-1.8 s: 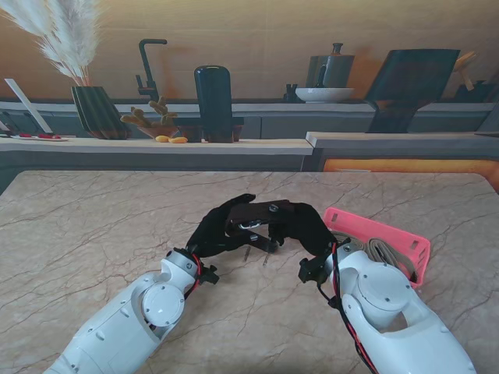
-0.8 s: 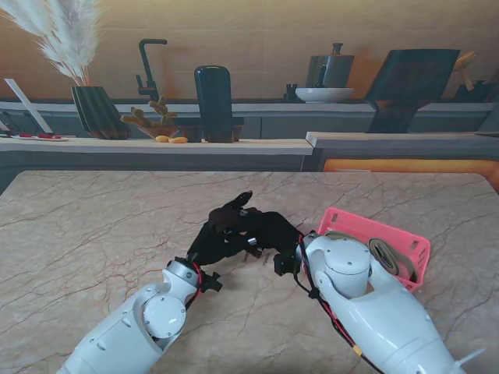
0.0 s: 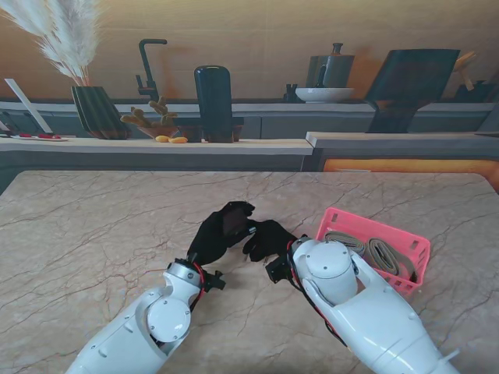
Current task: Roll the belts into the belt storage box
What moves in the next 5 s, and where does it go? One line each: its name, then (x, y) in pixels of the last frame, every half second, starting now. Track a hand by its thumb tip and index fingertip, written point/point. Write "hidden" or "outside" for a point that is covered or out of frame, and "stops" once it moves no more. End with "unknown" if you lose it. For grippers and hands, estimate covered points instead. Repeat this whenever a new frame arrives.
dark brown belt: (235, 221) (235, 217) (242, 221) (243, 226) (245, 231) (250, 227) (248, 221) (248, 217) (240, 218) (234, 214) (236, 211)
left hand: (255, 230)/(254, 207) (254, 227)/(251, 210) (260, 237)/(251, 212) (256, 242)/(246, 216) (252, 244)/(241, 218) (251, 238)/(247, 205) (248, 236)/(249, 199) (251, 236)/(249, 194) (247, 232)/(240, 186) (243, 223)/(231, 177) (245, 222)/(233, 175)
right hand: (248, 223)/(243, 249) (253, 236)/(256, 228) (253, 227)/(261, 219) (238, 230)/(253, 217) (229, 234)/(246, 217) (249, 227)/(262, 218) (262, 217)/(267, 219) (262, 209)/(264, 218) (253, 211)/(256, 219) (247, 209)/(248, 219) (252, 205)/(252, 216)

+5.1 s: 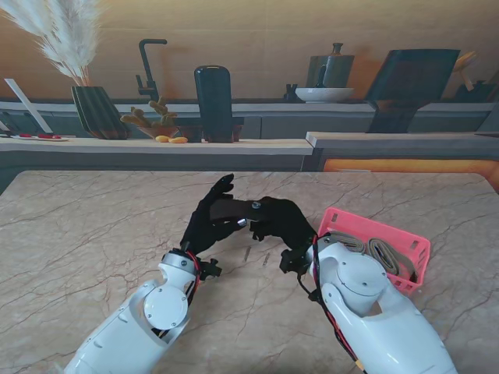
dark brown belt: (237, 211) (236, 211) (232, 215) (224, 216) (221, 215) (222, 211) (223, 207) (227, 208) (231, 208) (235, 206) (244, 203)
left hand: (246, 222)/(233, 175) (245, 224)/(236, 179) (248, 231)/(241, 183) (246, 229)/(238, 184) (245, 224)/(235, 187) (245, 218)/(231, 190) (245, 212)/(228, 194) (235, 215)/(230, 194) (224, 218)/(233, 195) (225, 210)/(238, 192) (232, 208)/(242, 187)
right hand: (253, 205)/(253, 216) (253, 204)/(253, 215) (248, 203)/(246, 216) (237, 207)/(236, 219) (235, 214)/(236, 218) (240, 224)/(244, 212) (246, 234)/(253, 207) (241, 231)/(245, 203) (237, 228)/(238, 199) (236, 224)/(243, 194) (242, 218)/(252, 188)

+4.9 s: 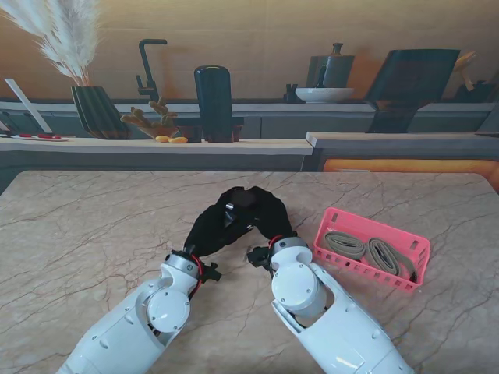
dark brown belt: (241, 204) (261, 198) (301, 212) (346, 221) (363, 228) (364, 235) (364, 239) (365, 240) stops
left hand: (231, 206)/(242, 188) (241, 218)/(237, 183) (240, 218)/(229, 179) (235, 214)/(223, 175) (232, 212)/(220, 174) stops
right hand: (240, 220)/(249, 189) (252, 206)/(265, 179) (289, 219)/(297, 188) (337, 229)/(333, 196) (356, 239)/(348, 207) (356, 249)/(350, 216) (354, 251)/(347, 223) (352, 251)/(346, 225) (351, 252)/(347, 225) (347, 250)/(344, 222) (337, 244)/(337, 215)

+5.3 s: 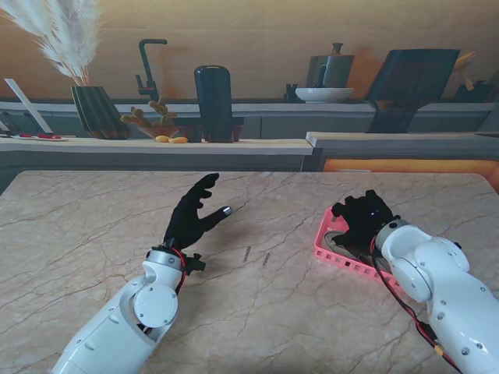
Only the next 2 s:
left hand: (231, 210)/(218, 175) (224, 216)/(217, 182) (216, 221)/(216, 190) (210, 227)/(211, 194) (206, 231)/(207, 196)
right hand: (332, 241)/(334, 211) (307, 243)/(309, 211) (281, 246)/(283, 210) (276, 251)/(279, 215) (277, 254)/(279, 219)

